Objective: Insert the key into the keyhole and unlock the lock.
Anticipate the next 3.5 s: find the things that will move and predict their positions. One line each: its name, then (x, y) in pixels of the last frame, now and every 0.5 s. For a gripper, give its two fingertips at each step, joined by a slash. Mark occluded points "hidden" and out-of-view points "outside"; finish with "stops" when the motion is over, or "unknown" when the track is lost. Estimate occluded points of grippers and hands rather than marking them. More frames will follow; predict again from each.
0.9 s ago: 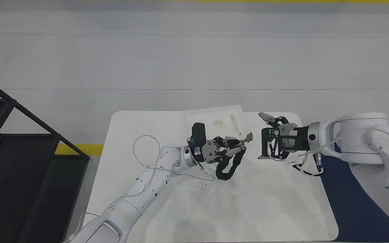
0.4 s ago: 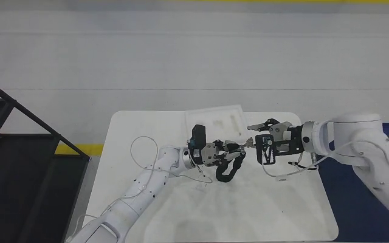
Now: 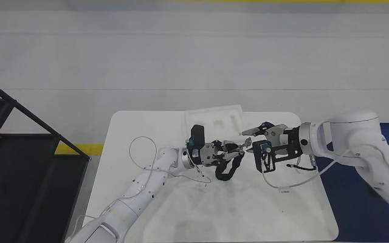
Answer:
black chain lock: (230, 162) (230, 163) (230, 163) (228, 167) (226, 170) (224, 173) stops
silver keys: (247, 143) (247, 145) (247, 146) (239, 154) (230, 161) (224, 167) stops
robot's left gripper: (240, 147)/(240, 150) (240, 148)/(241, 150) (241, 148)/(241, 150) (242, 149)/(242, 151) (240, 159)/(240, 161) (224, 162)/(225, 171) (206, 122)/(214, 156) (193, 90)/(201, 126)
robot's right gripper: (248, 152)/(244, 130) (244, 149)/(242, 140) (245, 148)/(245, 147) (244, 149)/(244, 148) (251, 159)/(253, 130) (256, 167)/(261, 126) (248, 171)/(253, 130) (241, 151)/(248, 114)

